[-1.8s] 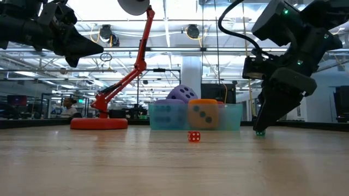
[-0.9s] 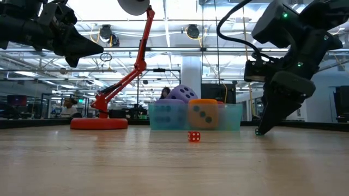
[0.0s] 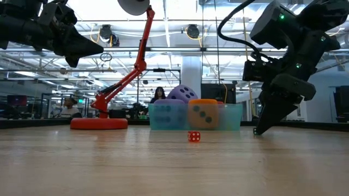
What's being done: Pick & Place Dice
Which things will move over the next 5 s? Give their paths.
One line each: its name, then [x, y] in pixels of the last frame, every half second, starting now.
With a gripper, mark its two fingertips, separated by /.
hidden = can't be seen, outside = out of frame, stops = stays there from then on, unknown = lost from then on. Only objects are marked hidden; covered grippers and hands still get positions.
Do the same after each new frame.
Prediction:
small green die: [257, 131] [236, 103] [229, 103] [222, 102] hidden hidden hidden hidden hidden hidden hidden
robot's right gripper: [246, 137]/[246, 137] [225, 109]/[225, 109] [218, 82]/[219, 83] [216, 103]/[220, 99] [213, 27]/[212, 31] [255, 21]/[255, 21] [253, 48]/[253, 48] [255, 54]/[255, 54] [253, 55]/[253, 55] [214, 51]/[213, 54] [179, 103]/[175, 103]

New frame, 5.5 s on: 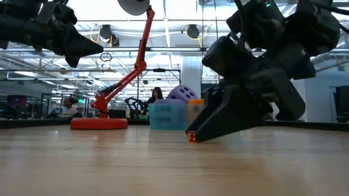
small red die: [194, 137] [194, 137] [190, 100] hidden [246, 11] [248, 26] [248, 37] [248, 43] [249, 42] [254, 42] [258, 42]
robot's left gripper: [103, 50]/[102, 49] [103, 50]/[102, 49] [103, 50]/[102, 49] [103, 51]/[102, 49] [103, 51]/[102, 50] [103, 51]/[102, 50] [105, 37]/[105, 35] [105, 37]/[105, 36] [106, 40]/[105, 39] [102, 56]/[101, 56] [100, 52]/[100, 52]
robot's right gripper: [182, 146]/[177, 141] [180, 152]/[176, 147] [175, 136]/[174, 135] [197, 11]/[196, 14] [242, 16]/[241, 18] [246, 28]/[244, 31] [243, 38]/[242, 40] [242, 44]/[241, 46] [244, 40]/[243, 42] [249, 30]/[248, 32] [252, 45]/[252, 46]

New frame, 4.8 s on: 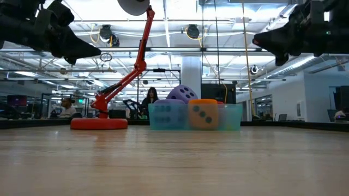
small red die: [257, 41] [257, 46] [260, 44] [262, 39] [262, 39] [239, 37] hidden hidden hidden hidden [215, 69]
robot's left gripper: [101, 53]/[100, 52] [101, 48]/[101, 48] [102, 48]/[101, 47] [101, 51]/[100, 50] [101, 49]/[101, 48] [102, 43]/[102, 42] stops
robot's right gripper: [252, 41]/[251, 43] [251, 51]/[250, 52] [256, 42]/[255, 43] [258, 39]/[257, 41] [258, 39]/[257, 41] [235, 36]/[235, 38] [220, 81]/[221, 81] [220, 113]/[220, 112] [215, 110]/[218, 109] [216, 110]/[216, 105] [215, 90]/[213, 84]

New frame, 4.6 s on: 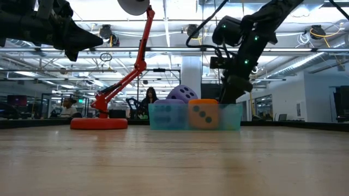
small red die: hidden [215, 69] hidden [220, 99] [260, 116] [292, 129] [298, 130] stops
robot's left gripper: [103, 42]/[102, 41] [103, 43]/[102, 41] [111, 42]/[111, 41] [160, 45]/[160, 45] [190, 51]/[190, 51] [147, 25]/[147, 25] [108, 45]/[108, 45] [93, 41]/[93, 41] stops
robot's right gripper: [216, 109]/[216, 103] [213, 82]/[212, 77] [209, 75]/[207, 70] [206, 77]/[206, 70] [213, 81]/[215, 75] [238, 59]/[238, 61] [262, 69]/[262, 72] [267, 75]/[267, 78] [274, 109]/[276, 113] [276, 113]/[283, 119] [287, 119]/[287, 120]

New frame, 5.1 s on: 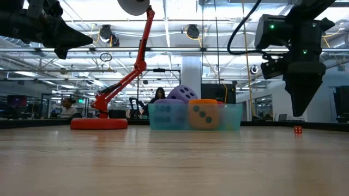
small red die: [298, 130] [298, 130] [278, 111] [258, 92] [237, 59] [258, 1] [274, 16] [269, 37] [268, 40] [250, 51] [232, 63]
robot's right gripper: [287, 122]/[288, 121] [289, 136]/[288, 133] [290, 139]/[289, 136] [281, 135]/[280, 135] [231, 64]/[230, 66] outside/[255, 3] [271, 17]/[270, 19] [267, 40]/[265, 42] [265, 45]/[263, 47] [256, 39]/[256, 40] [226, 56]/[227, 57]

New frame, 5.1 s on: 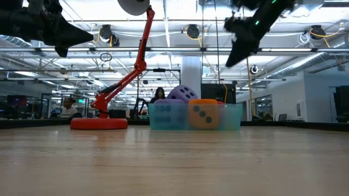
robot's left gripper: [93, 38]/[93, 38] [93, 41]/[92, 40] [92, 36]/[92, 35] [92, 38]/[91, 37] [84, 34]/[84, 34] [83, 34]/[83, 34] [83, 39]/[83, 39] [86, 35]/[86, 35] [85, 51]/[85, 51] stops
robot's right gripper: [224, 68]/[225, 68] [220, 114]/[221, 114] [212, 105]/[215, 102] [220, 90]/[223, 90] [246, 17]/[246, 18] [265, 27]/[265, 27] [264, 36]/[264, 36] [261, 48]/[261, 48] [263, 43]/[263, 43] stops

